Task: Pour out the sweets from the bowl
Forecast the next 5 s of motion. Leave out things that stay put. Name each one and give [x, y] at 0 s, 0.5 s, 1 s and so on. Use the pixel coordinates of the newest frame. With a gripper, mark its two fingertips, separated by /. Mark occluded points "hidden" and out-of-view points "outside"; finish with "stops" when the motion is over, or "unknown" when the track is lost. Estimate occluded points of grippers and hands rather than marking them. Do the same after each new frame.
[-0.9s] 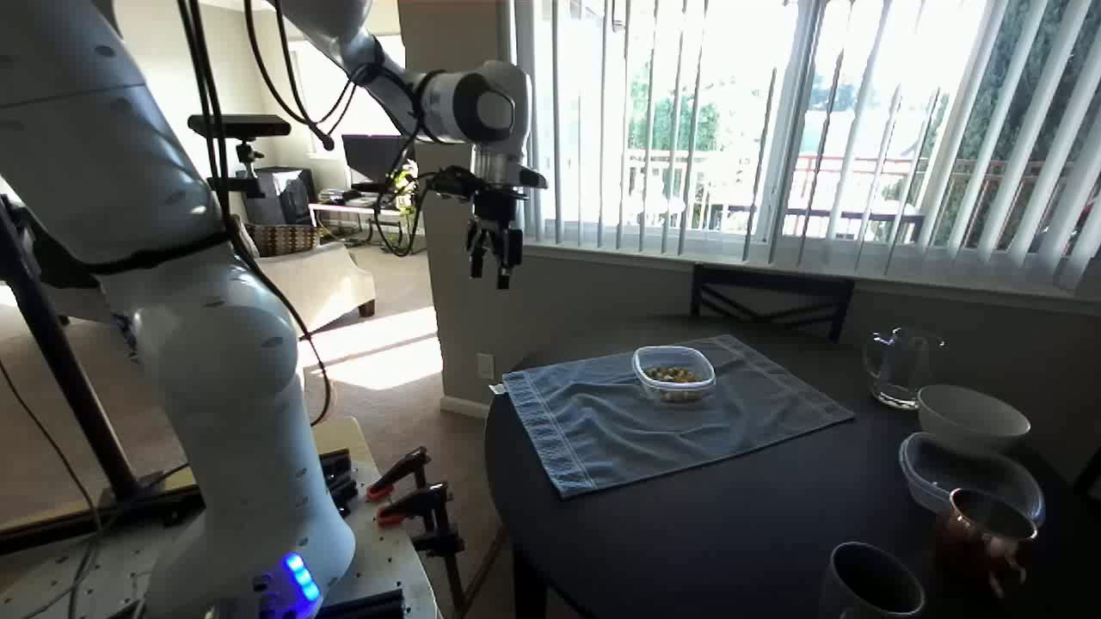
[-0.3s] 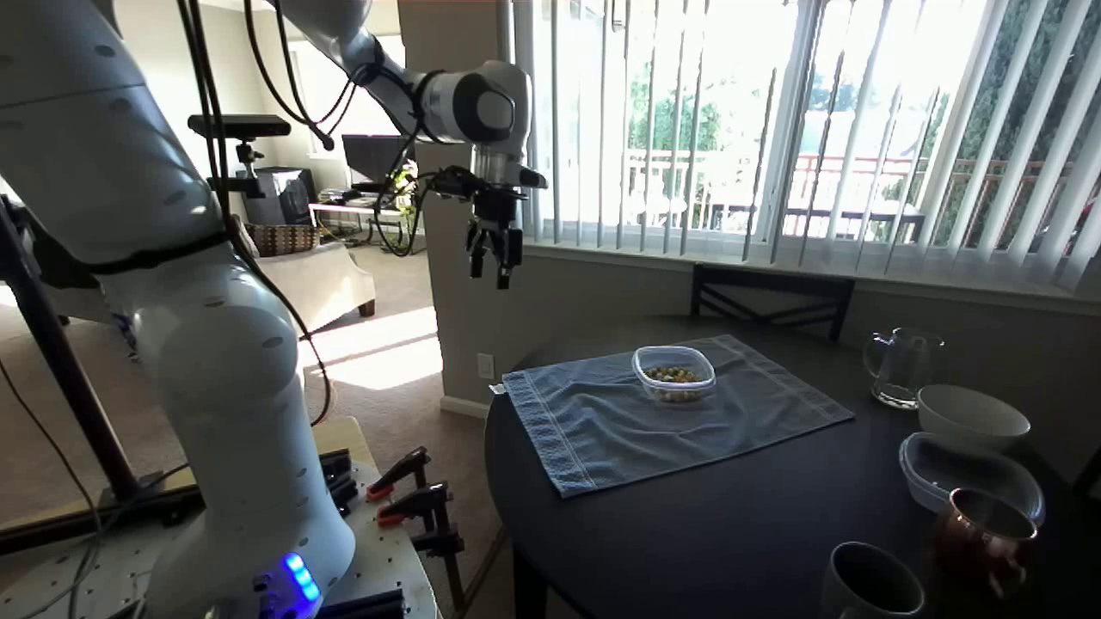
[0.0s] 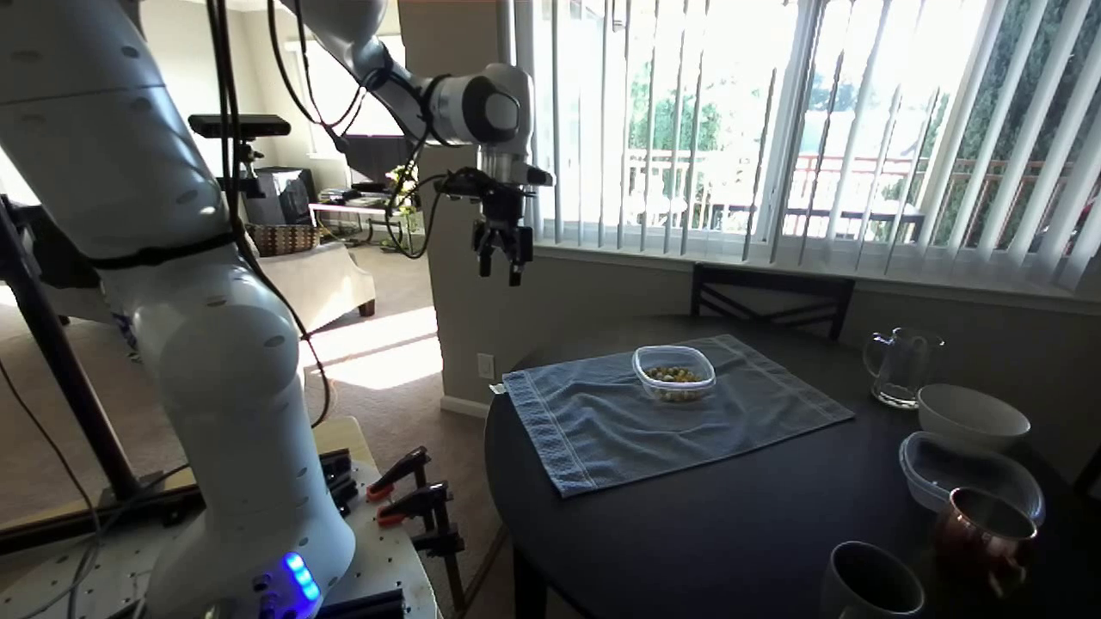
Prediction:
clear plastic bowl: [674, 373] [674, 373] [674, 373] [674, 373] [674, 373] [674, 373] [674, 373] [673, 373] [664, 373] [674, 344] [669, 332]
gold-wrapped sweets: [674, 380] [674, 380] [674, 380] [674, 380] [674, 380] [674, 380] [674, 380] [673, 380] [664, 382] [675, 356] [668, 348]
gripper: [513, 287]/[486, 278] [562, 300]/[534, 292] [587, 315]/[569, 297] [604, 330]/[597, 312] [637, 328]/[632, 309] [663, 338]/[656, 322] [644, 364]/[637, 349] [644, 366]/[640, 359] [648, 358]/[648, 356] [664, 322]/[663, 320] [676, 295]/[676, 294]

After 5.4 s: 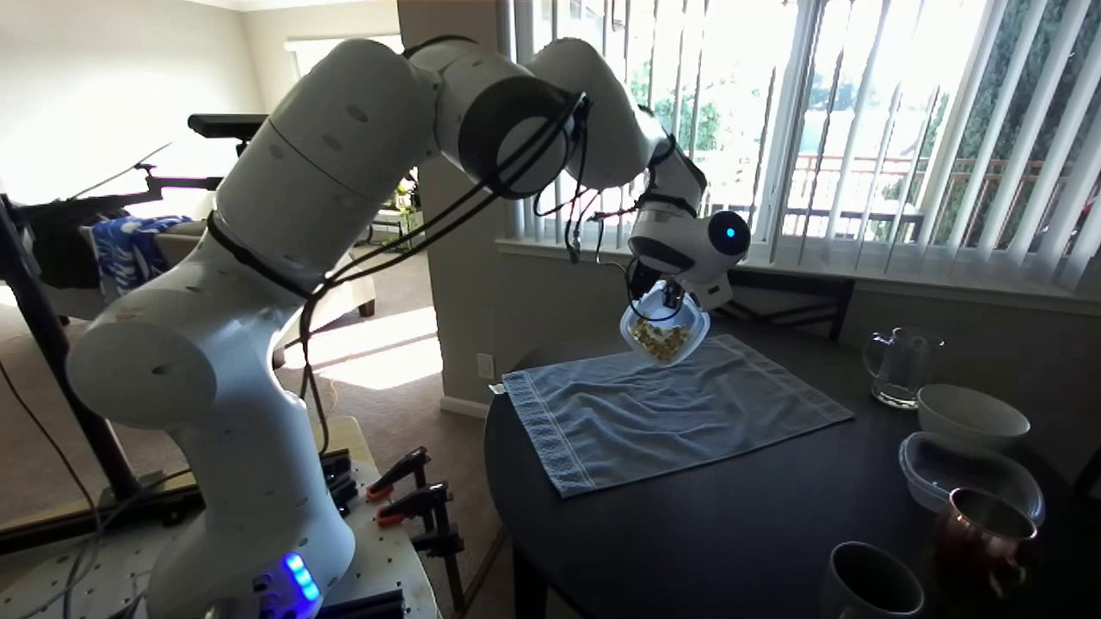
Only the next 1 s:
clear plastic bowl: [664, 323] [660, 296] [645, 301]
gold-wrapped sweets: [661, 342] [666, 361] [666, 392]
gripper: [665, 292]/[666, 290] [666, 259]/[667, 257] [657, 268]/[658, 266]

